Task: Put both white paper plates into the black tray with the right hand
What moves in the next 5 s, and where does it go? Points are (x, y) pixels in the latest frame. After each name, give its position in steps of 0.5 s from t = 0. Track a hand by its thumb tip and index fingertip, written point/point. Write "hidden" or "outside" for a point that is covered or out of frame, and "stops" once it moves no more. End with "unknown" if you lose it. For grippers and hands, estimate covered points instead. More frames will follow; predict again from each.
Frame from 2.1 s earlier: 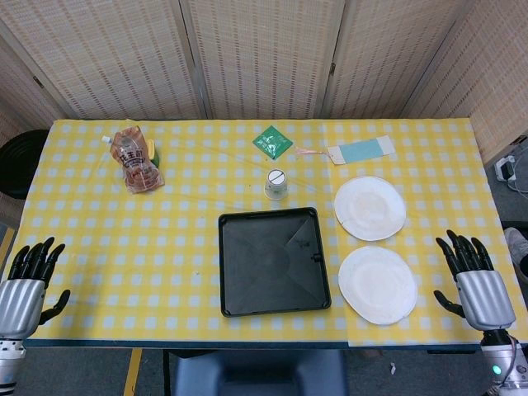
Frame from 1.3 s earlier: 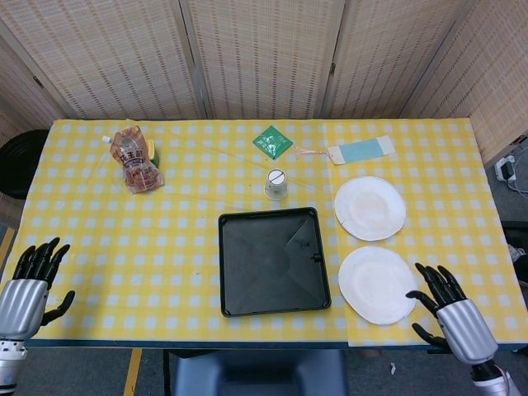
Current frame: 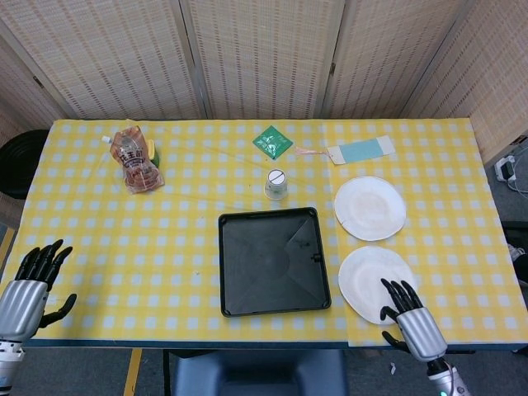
white paper plate: (377, 285) (377, 285) (377, 283) (380, 281) (383, 268) (349, 255) (292, 252) (274, 251) (266, 251) stops
left robot hand: (74, 295)/(71, 247) (75, 295)/(72, 248) (74, 295)/(71, 247) (74, 295)/(71, 248) (76, 295)/(73, 248) (74, 294)/(70, 247) (68, 292)/(62, 245) (62, 290)/(55, 243) (58, 288)/(49, 241) (59, 290)/(50, 243) (61, 292)/(54, 244)
right robot hand: (384, 332)/(382, 319) (384, 326)/(384, 315) (385, 322)/(385, 316) (392, 317)/(393, 313) (399, 304)/(402, 301) (371, 292)/(372, 288) (318, 282)/(316, 278) (299, 276)/(290, 268) (294, 272)/(269, 251) (299, 279)/(268, 252) (333, 269)/(313, 239)

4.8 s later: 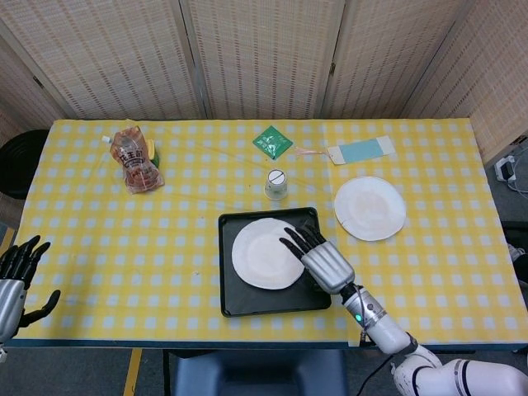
white paper plate with torn rim: (370, 208) (370, 208) (370, 208) (370, 208) (369, 208) (363, 208) (345, 211) (304, 224) (271, 232) (263, 233) (266, 239)
left robot hand: (58, 291)/(50, 243) (66, 292)/(60, 245) (71, 292)/(67, 245) (72, 290)/(68, 245) (71, 289)/(70, 245) (69, 288)/(68, 244) (69, 289)/(68, 245) (66, 289)/(64, 245) (60, 288)/(56, 243) (56, 286)/(50, 241) (55, 286)/(49, 241)
right robot hand: (307, 275)/(280, 239) (369, 261)/(359, 239) (394, 252)/(389, 234) (389, 244)/(386, 231) (383, 238)/(381, 230) (376, 233)/(374, 229) (365, 230)/(363, 225) (325, 236)/(322, 231) (290, 240)/(286, 236) (281, 239)/(277, 236) (290, 249)/(281, 239)

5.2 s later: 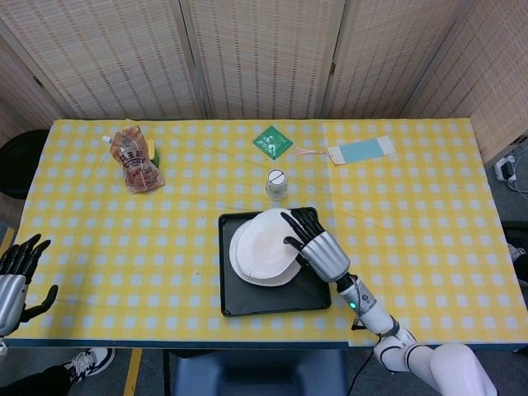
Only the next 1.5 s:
white paper plate with torn rim: (269, 243) (264, 254) stops
right robot hand: (297, 256)/(285, 242) (307, 271)/(283, 238) (357, 269)/(345, 230) (438, 290)/(441, 245)

